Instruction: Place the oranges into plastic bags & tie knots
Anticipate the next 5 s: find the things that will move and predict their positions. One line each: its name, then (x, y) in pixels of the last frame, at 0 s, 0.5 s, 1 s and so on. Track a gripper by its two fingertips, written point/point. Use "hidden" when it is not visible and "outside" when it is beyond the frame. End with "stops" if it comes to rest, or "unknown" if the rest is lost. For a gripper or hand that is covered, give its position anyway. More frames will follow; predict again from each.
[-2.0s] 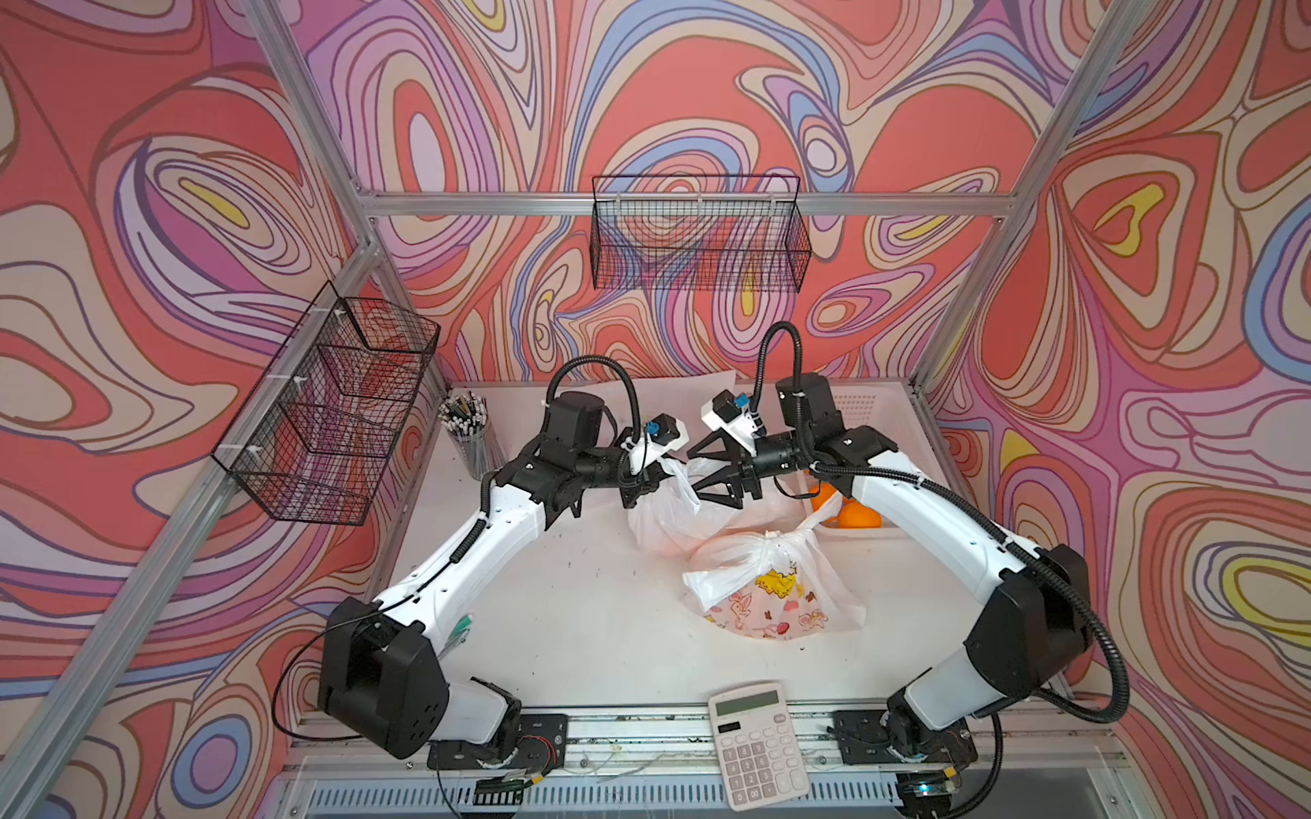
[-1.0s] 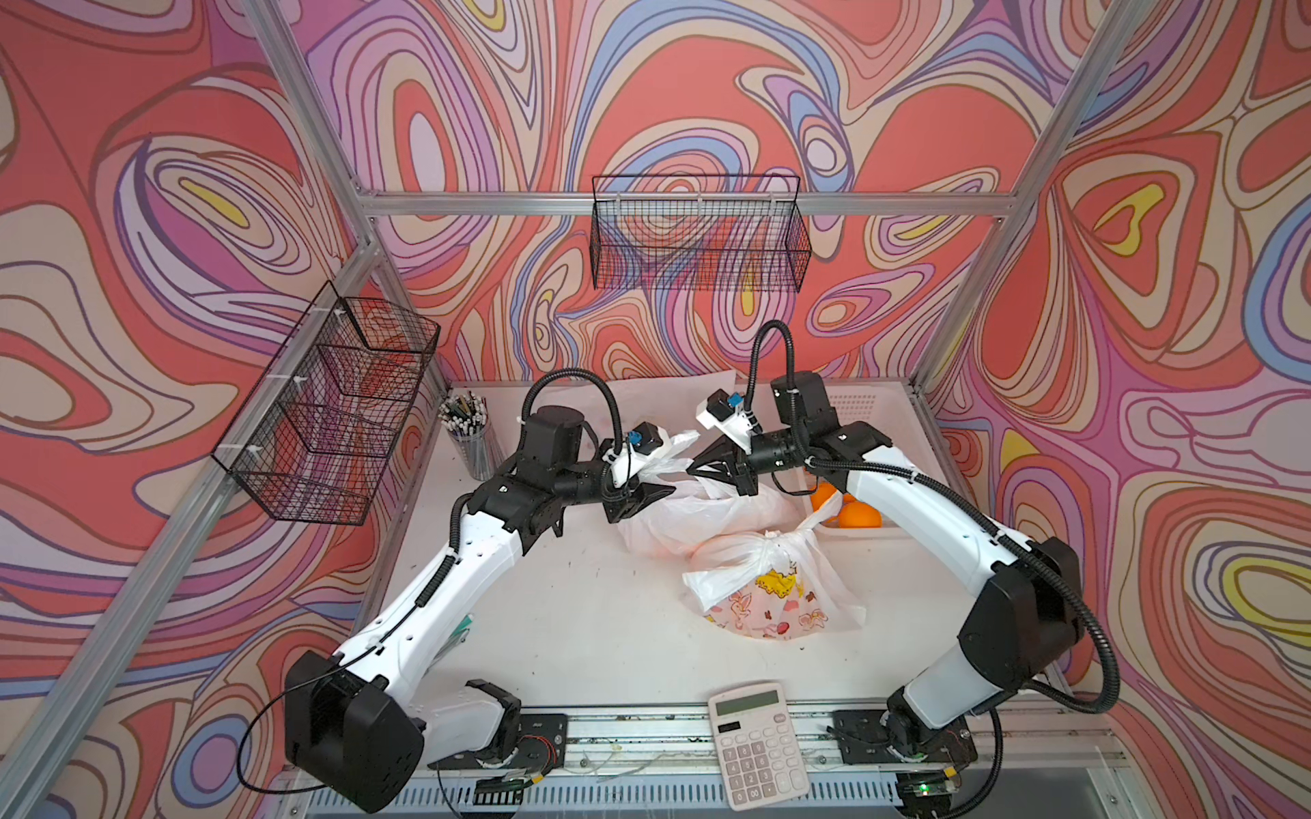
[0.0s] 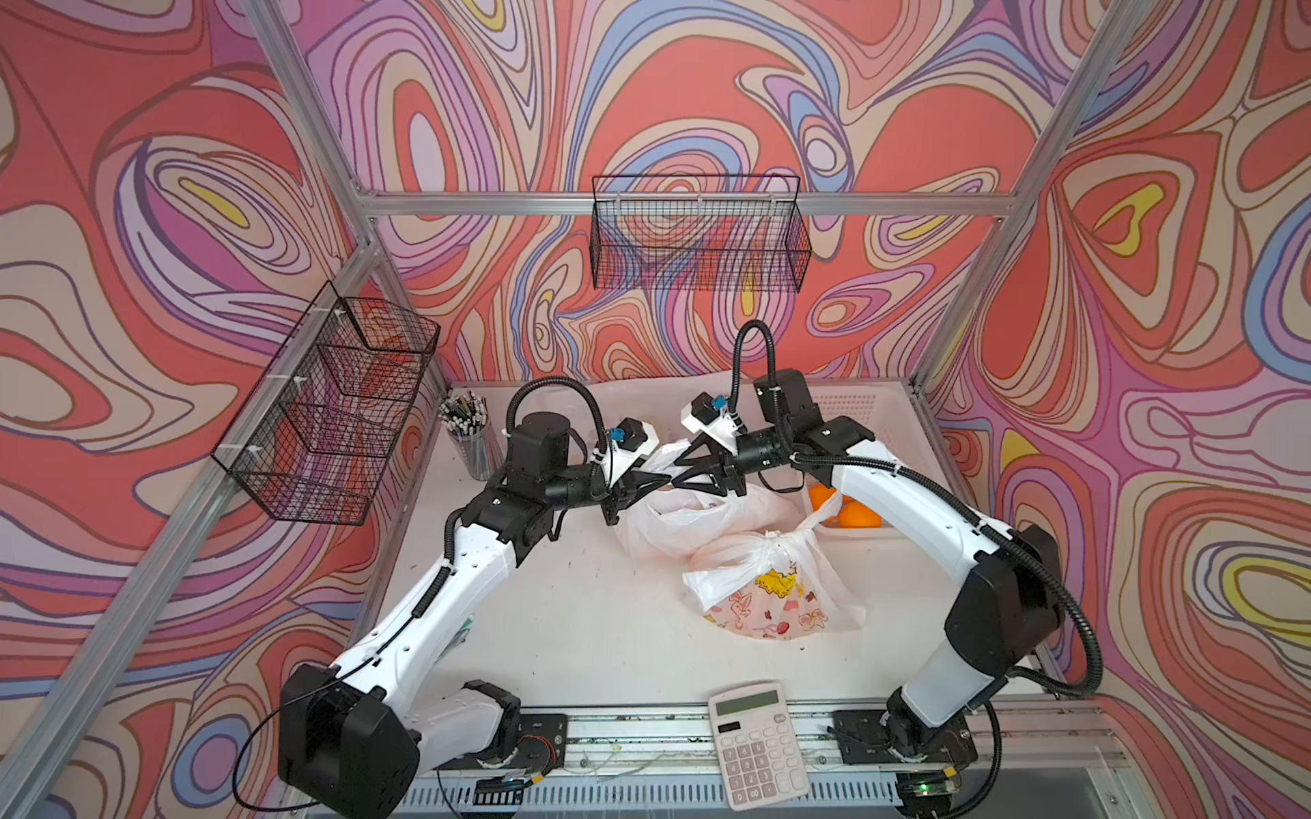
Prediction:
robot's right gripper: (674, 484)/(674, 464) (669, 468)/(665, 430) (667, 448)/(667, 448) (674, 441)/(674, 441) (694, 452)/(694, 452) (716, 402)/(720, 380) (673, 462)/(674, 421) (674, 483)/(677, 455) (672, 480)/(676, 459) (674, 464)/(674, 464) (662, 449)/(662, 449)

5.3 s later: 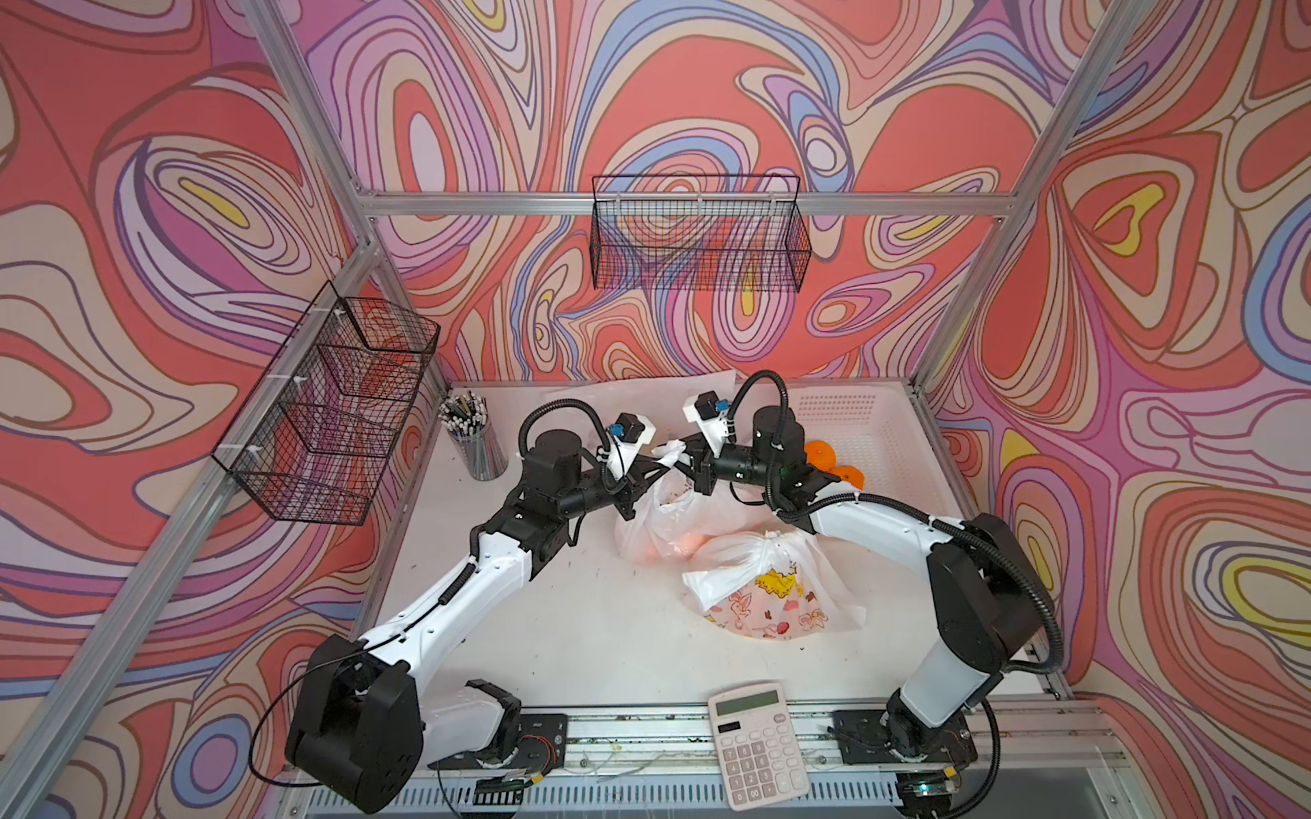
robot's left gripper: (670, 465)/(670, 466) (602, 437)/(624, 452) (635, 465)/(649, 478) (665, 477)/(678, 490) (622, 458)/(641, 466) (646, 464)/(658, 463) (662, 465)/(671, 463) (660, 461)/(660, 461) stops
robot's right gripper: (656, 451)/(656, 451) (660, 453)/(660, 453) (658, 458)/(658, 458) (656, 461)/(656, 461) (658, 463)/(658, 463) (657, 462)/(657, 462) (657, 466)/(657, 466) (660, 468)/(660, 468) (667, 481)/(678, 453) (687, 465)/(702, 449) (645, 523)/(668, 509)

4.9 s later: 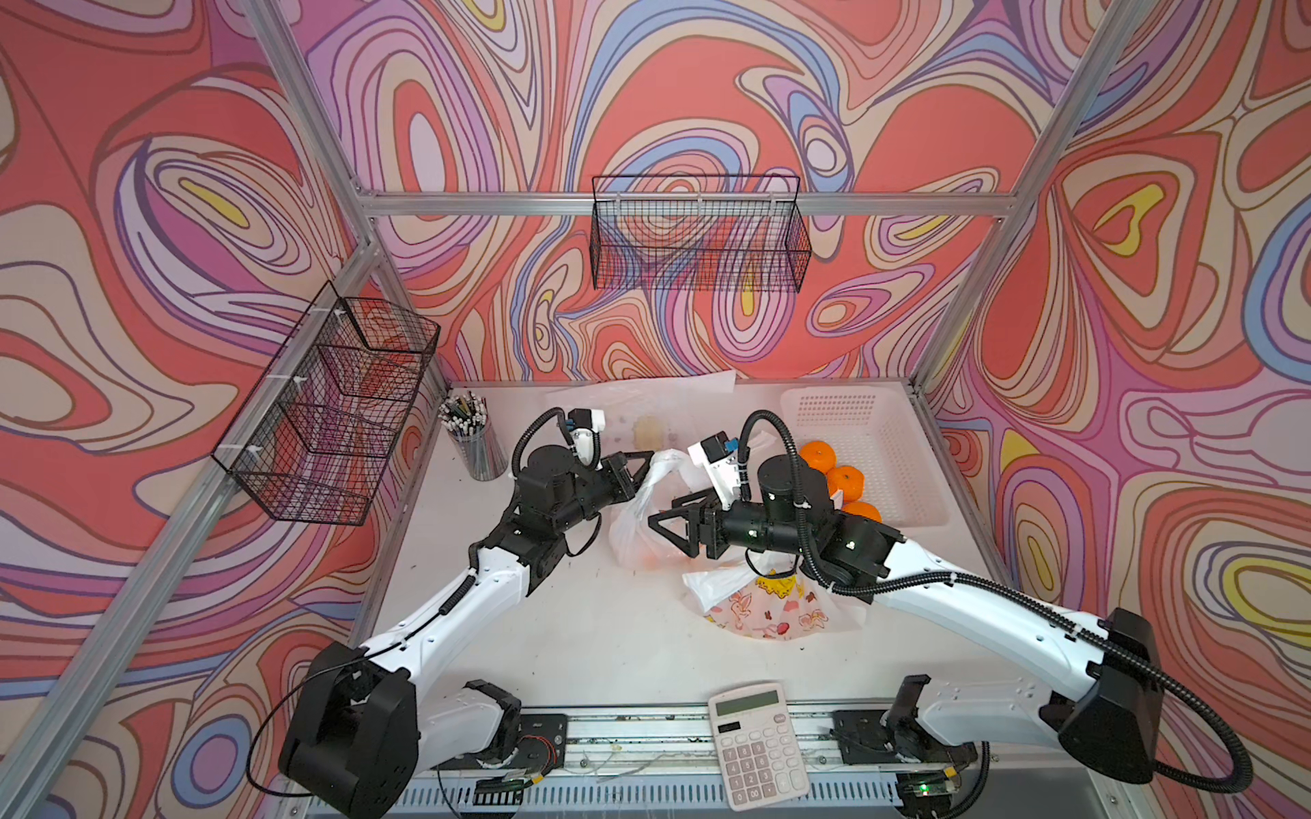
filled printed plastic bag: (670, 518) (668, 518) (666, 514) (670, 510) (670, 510) (670, 510) (670, 510) (670, 506) (675, 494) (708, 468) (753, 450)
robot's left gripper: (654, 456)/(654, 456) (655, 456)/(655, 456) (640, 453)/(640, 453) (617, 453)/(618, 453) (600, 472)/(625, 469) (617, 485)/(634, 466) (639, 470)/(645, 459) (646, 475)/(650, 471) (637, 430)/(637, 430) (674, 389)/(674, 389) (695, 399)/(696, 399)
robot's right gripper: (649, 521)/(671, 506) (624, 515)/(649, 503) (663, 503)/(663, 503) (724, 468)/(724, 468) (716, 478)/(716, 478) (712, 477)/(712, 477) (715, 475)/(715, 475) (716, 476)/(716, 476) (753, 443)/(753, 443) (819, 412)/(819, 412) (849, 427)/(849, 427)

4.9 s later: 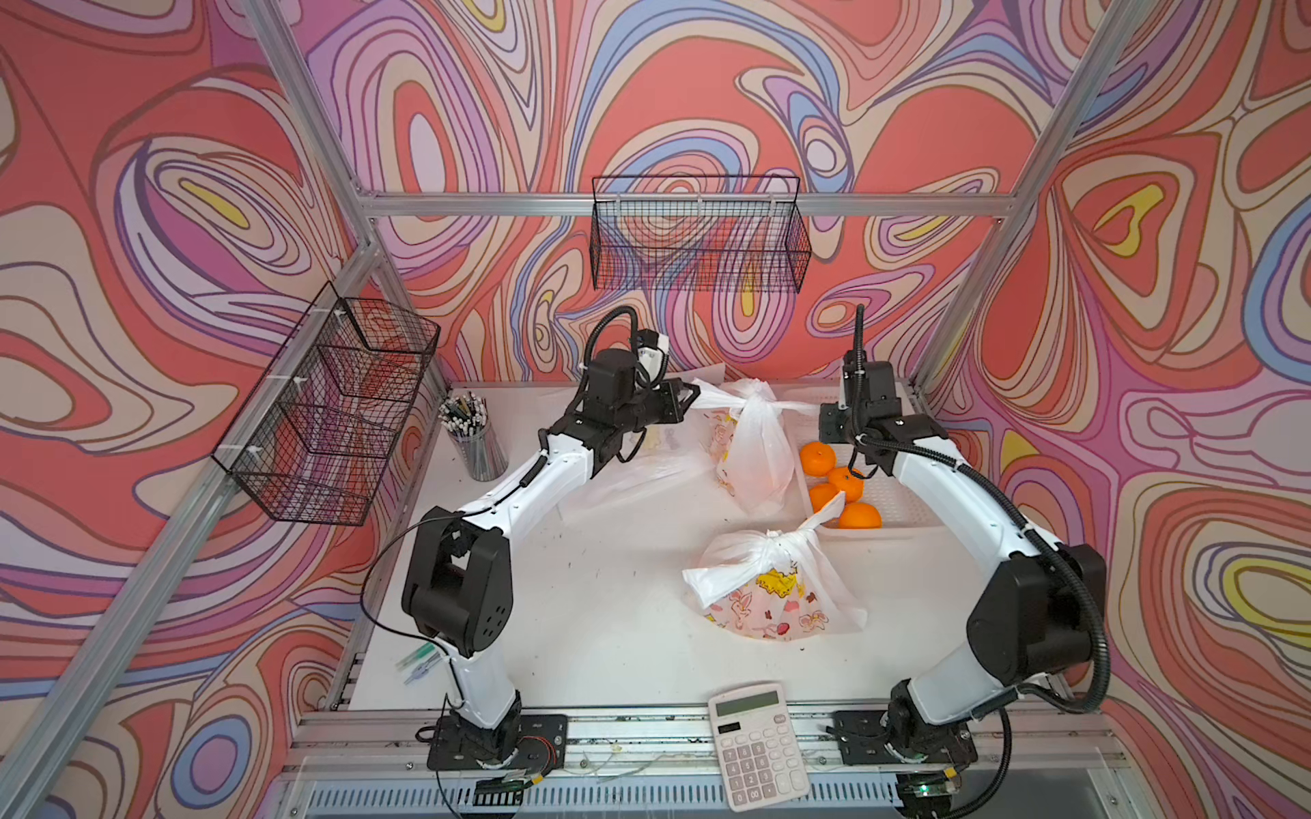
filled printed plastic bag: (754, 446) (748, 463) (749, 464) (750, 465) (750, 465) (750, 465) (749, 465) stops
translucent white plastic bag: (633, 434) (633, 434) (633, 434) (633, 434) (633, 434) (632, 433) (621, 430) (585, 440) (572, 493) (594, 551) (598, 563)
robot's left gripper: (697, 388)/(697, 388) (669, 447)/(669, 447) (594, 415)/(619, 408) (578, 478)/(611, 472) (548, 490)/(582, 481) (563, 499)/(577, 495) (564, 461)/(565, 461) (528, 497)/(529, 497) (456, 529)/(470, 521) (509, 497)/(545, 490) (607, 501)/(639, 490)
robot's right gripper: (841, 416)/(841, 416) (854, 471)/(854, 471) (835, 441)/(878, 447) (841, 437)/(886, 447) (840, 446)/(886, 456) stops

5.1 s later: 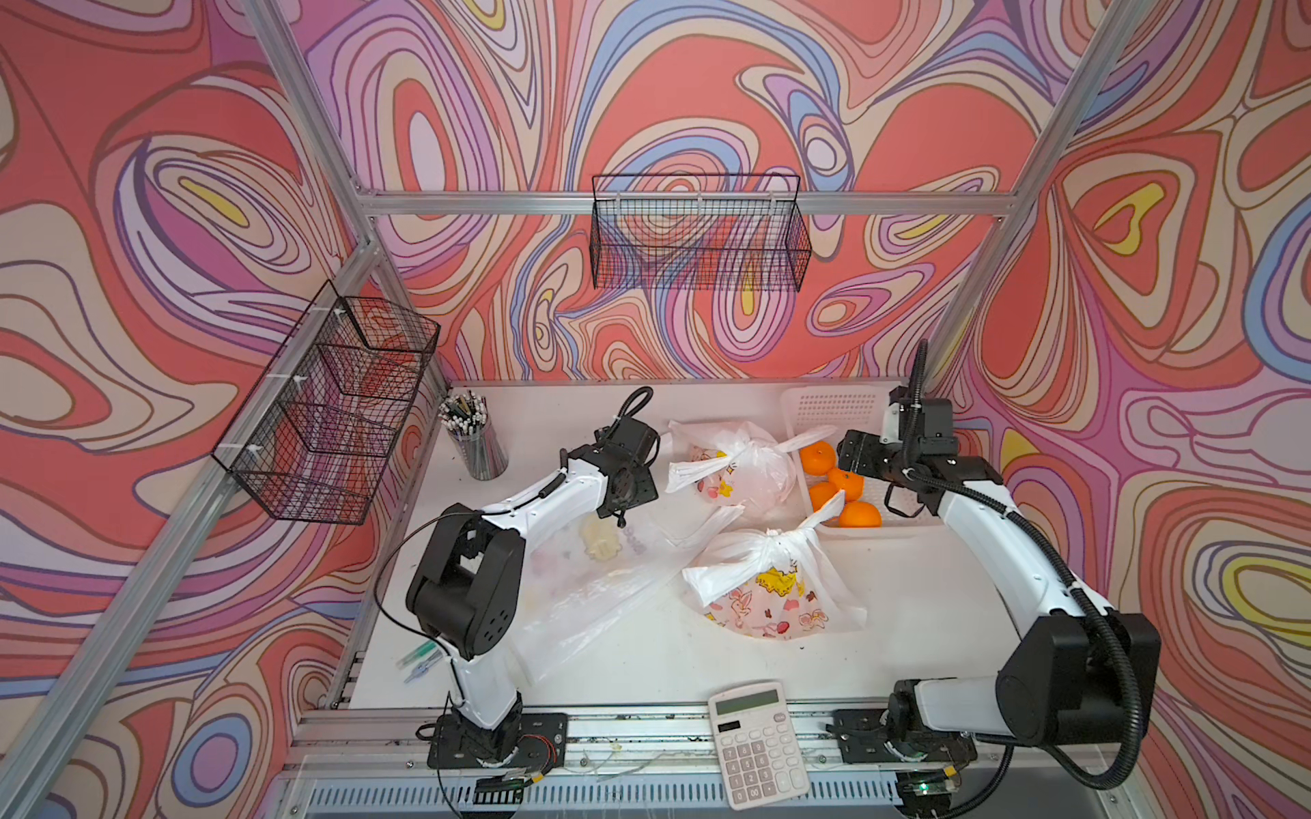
translucent white plastic bag: (598, 563) (598, 563) (598, 563) (590, 562) (576, 541) (585, 473) (609, 458) (624, 465) (634, 472) (637, 481) (638, 486)
orange: (846, 481) (846, 481) (846, 481) (846, 481) (846, 481) (846, 481) (847, 475) (851, 447) (854, 430) hidden hidden
robot's left gripper: (614, 501)/(645, 490) (626, 517)/(650, 508) (633, 518)/(648, 512) (630, 507)/(635, 506) (600, 483)/(600, 482) (569, 413)/(570, 413) (593, 399)/(593, 399) (603, 403)/(604, 403) (618, 413)/(618, 413) (625, 423)/(625, 423) (623, 422)/(623, 422)
robot's right gripper: (840, 448)/(885, 459) (839, 452)/(884, 462) (838, 454)/(883, 464) (838, 454)/(884, 465) (838, 450)/(883, 459) (835, 452)/(876, 464) (829, 476)/(864, 487) (846, 466)/(874, 474) (785, 443)/(803, 451) (671, 455)/(687, 458) (718, 432)/(747, 438)

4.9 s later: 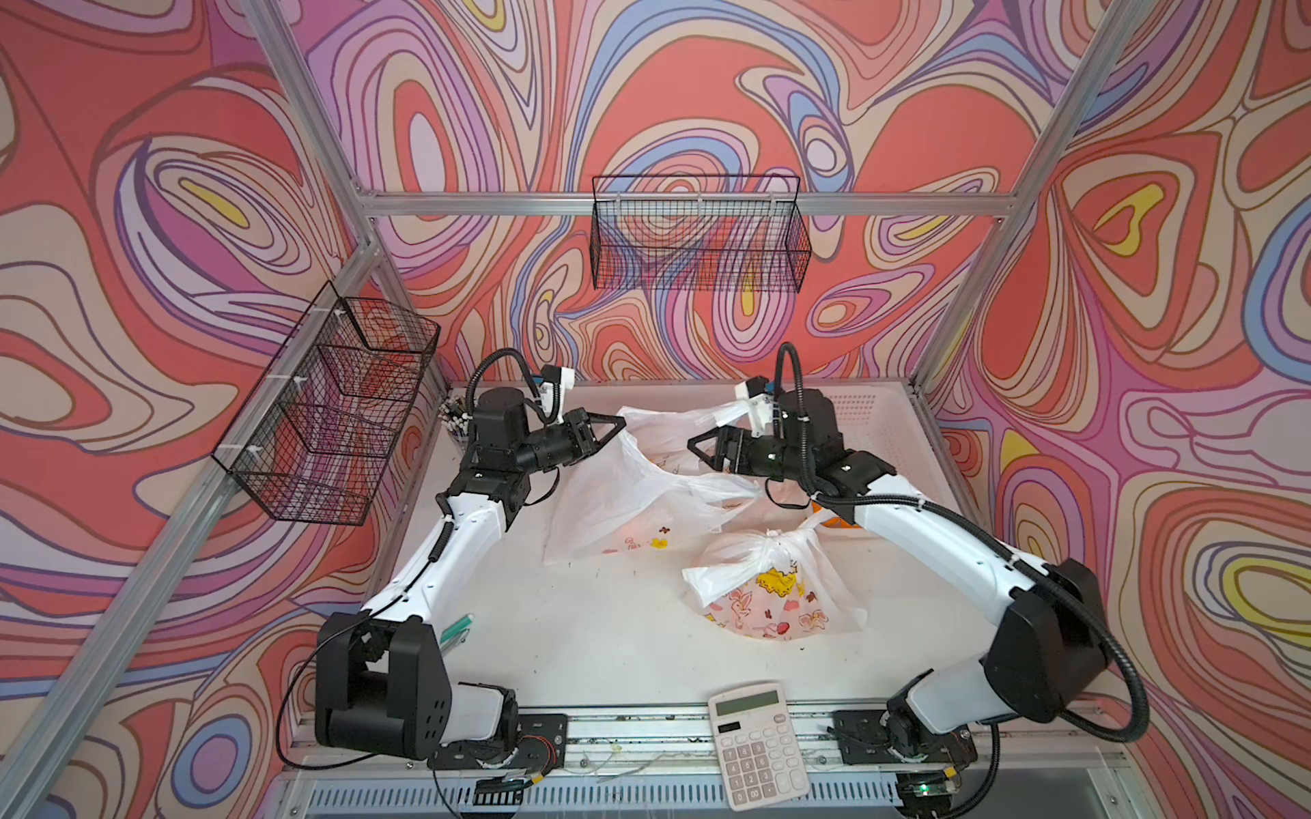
robot's right gripper: (690, 443)/(718, 448) (811, 432)/(850, 445) (805, 450)/(840, 462) (805, 452)/(831, 461) (818, 423)/(843, 432) (675, 468)/(695, 472) (652, 460)/(681, 464) (762, 455)/(798, 461) (822, 467)/(860, 475) (807, 494)/(841, 501) (818, 487)/(841, 491)

